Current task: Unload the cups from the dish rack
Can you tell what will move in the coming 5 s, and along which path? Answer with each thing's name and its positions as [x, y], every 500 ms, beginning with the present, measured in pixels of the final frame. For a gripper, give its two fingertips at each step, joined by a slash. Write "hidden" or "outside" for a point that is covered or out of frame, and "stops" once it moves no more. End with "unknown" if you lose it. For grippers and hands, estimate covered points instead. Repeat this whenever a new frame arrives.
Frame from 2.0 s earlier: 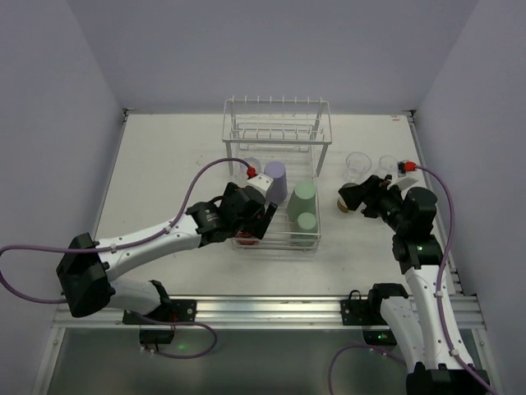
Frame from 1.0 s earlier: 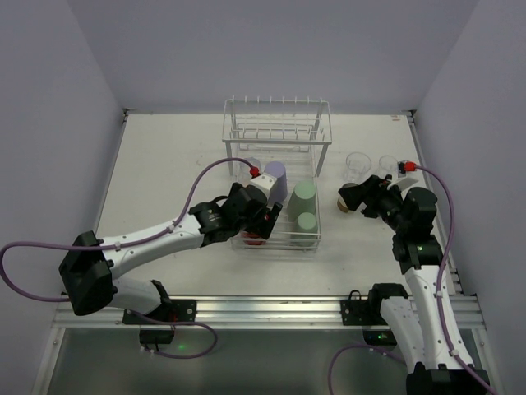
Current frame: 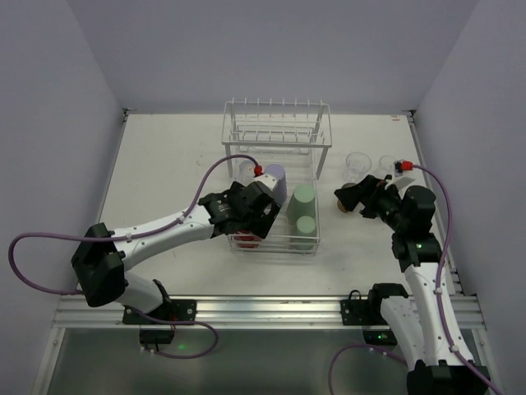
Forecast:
red mug: [247, 234] [246, 234] [246, 234] [246, 234] [244, 238] [247, 226] [263, 215] [292, 210] [295, 205] [290, 200] [299, 203]
robot's left gripper: [238, 212]/[264, 227] [236, 211]/[264, 225] [234, 218]/[261, 232] [236, 218]/[263, 231] [240, 224]/[262, 236] [244, 205]/[268, 218] [257, 196]/[279, 209] [289, 190]/[303, 203] [281, 181]/[295, 195] [280, 185]/[294, 198] [290, 188]/[302, 200]
robot's right gripper: [337, 191]/[356, 195] [330, 194]/[349, 196] [329, 196]/[347, 196] [328, 196]/[347, 196] [328, 197]/[346, 197] [325, 196]/[343, 196] [310, 209]/[318, 205] [299, 214]/[301, 207] [307, 217]/[313, 207] [308, 227]/[311, 210] [296, 218]/[296, 216]

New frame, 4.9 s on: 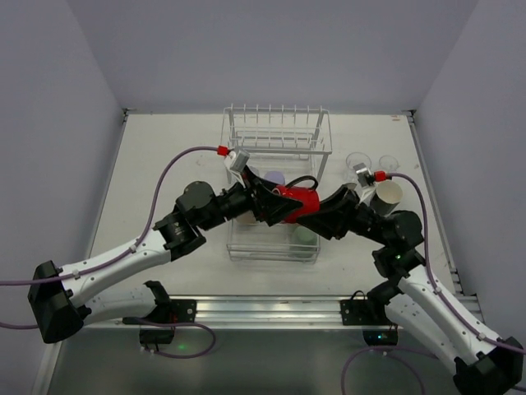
red mug: [297, 203] [307, 200] [352, 226] [351, 231] stops
short green cup: [303, 240] [303, 240] [303, 240] [303, 240] [303, 240] [303, 240] [303, 240] [303, 240] [283, 225] [262, 216] [241, 209]
robot's left gripper: [289, 189]/[302, 201] [270, 175]/[289, 190] [215, 192]/[244, 206] [203, 201]/[232, 215] [202, 201]/[231, 214] [197, 197]/[226, 209] [195, 198]/[225, 208] [198, 198]/[227, 208] [204, 194]/[230, 205] [231, 216]/[246, 224] [244, 218]/[245, 220]
robot's right gripper: [297, 219]/[296, 214] [300, 209]/[300, 209] [341, 225]/[342, 225] [336, 232]/[338, 232] [329, 224]/[346, 227] [306, 219]/[328, 215] [292, 232]/[317, 225] [292, 232]/[310, 228] [286, 218]/[302, 214] [275, 201]/[287, 196] [259, 205]/[267, 201]

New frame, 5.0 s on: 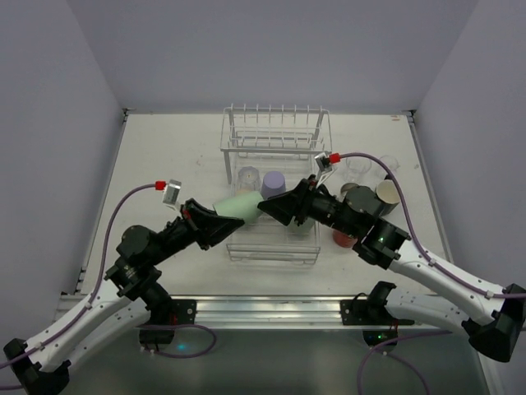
short green cup: [239, 209] [191, 175] hidden [173, 194] stops
tall green cup: [302, 212] [302, 212] [302, 212] [302, 212] [302, 212] [302, 212] [301, 210] [292, 198] [258, 204] [243, 193] [185, 146]
robot's left gripper: [243, 217]/[244, 218] [203, 182]/[204, 182] [189, 196]/[190, 196] [184, 199]/[185, 199] [172, 194]/[191, 192] [170, 171]/[197, 168] [190, 203]/[211, 209] [214, 209]/[224, 219] [239, 219]/[240, 231] [244, 213]/[244, 213] [172, 151]/[174, 151]
robot's right gripper: [259, 205]/[266, 200] [282, 212]/[299, 204] [283, 222]/[306, 212] [278, 224]/[303, 213] [275, 216]/[300, 206] [288, 202]/[316, 195] [292, 204]/[312, 199] [297, 188]/[316, 185] [269, 199]/[278, 194] [260, 206]/[266, 202] [280, 217]/[294, 206]

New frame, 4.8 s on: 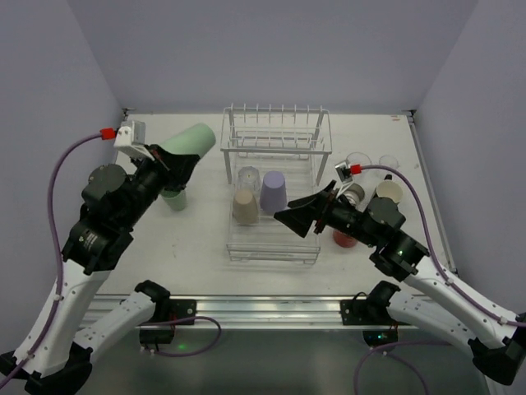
tall green cup: [185, 146] hidden [134, 200] [132, 203] stops
purple cup: [273, 193] [273, 193] [273, 193] [273, 193] [273, 193] [273, 193] [273, 193] [276, 193] [277, 193] [256, 189] [228, 179]
robot's left gripper: [197, 155]/[198, 155] [131, 169]/[132, 168] [146, 203]/[149, 202] [140, 208]/[157, 201] [129, 190]/[155, 179] [153, 160]/[182, 156] [183, 196]/[207, 201] [195, 197]/[214, 206] [214, 205]/[224, 216] [251, 214]/[255, 223] [239, 176]/[241, 177]
robot's right gripper: [276, 214]/[287, 204] [285, 225]/[304, 213] [280, 227]/[301, 215] [275, 218]/[297, 207] [272, 210]/[295, 199] [269, 191]/[296, 184] [261, 181]/[286, 176] [266, 183]/[285, 179] [282, 182]/[297, 178] [265, 188]/[271, 185] [267, 201]/[273, 197]

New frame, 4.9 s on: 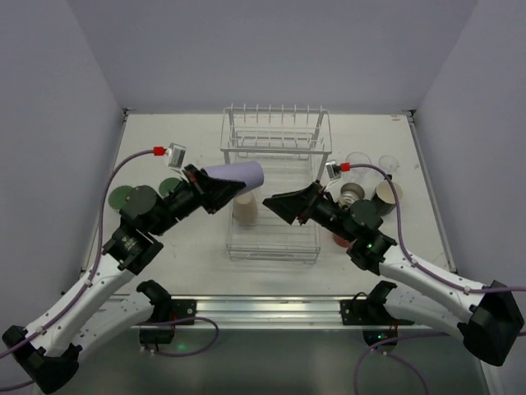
purple cup: [233, 179] [192, 179] [151, 180] [124, 186] [127, 193] [130, 200] stops
beige cup: [245, 207] [245, 207] [245, 207] [245, 207] [245, 207] [245, 207] [245, 207] [245, 207] [245, 207] [242, 206] [230, 201]
robot's left gripper: [243, 181]/[244, 182] [142, 147]/[144, 146] [126, 168]/[129, 167] [134, 183]/[136, 182] [136, 199]/[143, 196] [126, 190]/[154, 178] [177, 171]/[202, 171] [193, 202]/[214, 208] [195, 202]/[215, 209] [203, 210]/[219, 215] [217, 208]/[223, 213]
robot's right gripper: [265, 201]/[272, 197] [277, 209]/[292, 199] [277, 214]/[295, 202] [275, 216]/[293, 205] [273, 217]/[292, 206] [267, 222]/[287, 211] [253, 219]/[274, 206] [240, 209]/[263, 196] [231, 201]/[254, 188] [238, 206]/[254, 197] [234, 195]/[246, 189]

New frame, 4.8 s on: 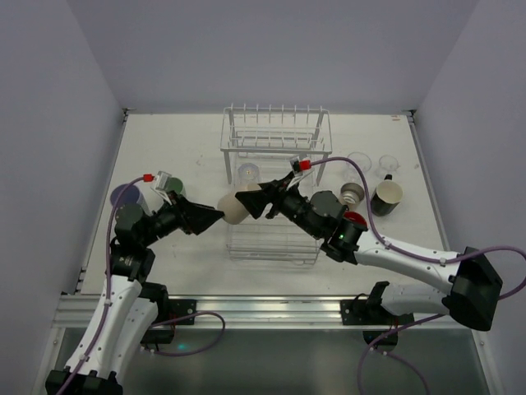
beige cup: [238, 205] [212, 192] [185, 179] [162, 168] [165, 172] [168, 177] [170, 182] [172, 186] stops
robot's left gripper: [214, 209]/[223, 213] [218, 208]/[219, 210] [187, 155]/[187, 155] [173, 169]/[173, 169] [174, 172]/[175, 172] [178, 180]/[178, 180] [174, 184]/[184, 184] [171, 173]/[196, 173] [177, 185]/[202, 189] [180, 183]/[205, 189] [184, 185]/[208, 191]
robot's right gripper: [238, 194]/[251, 187] [230, 193]/[238, 189] [227, 208]/[241, 203] [256, 213]/[275, 202] [259, 216]/[281, 204] [257, 218]/[279, 206] [253, 219]/[277, 208] [245, 197]/[271, 188] [233, 182]/[260, 173] [234, 175]/[260, 168] [238, 173]/[258, 169]

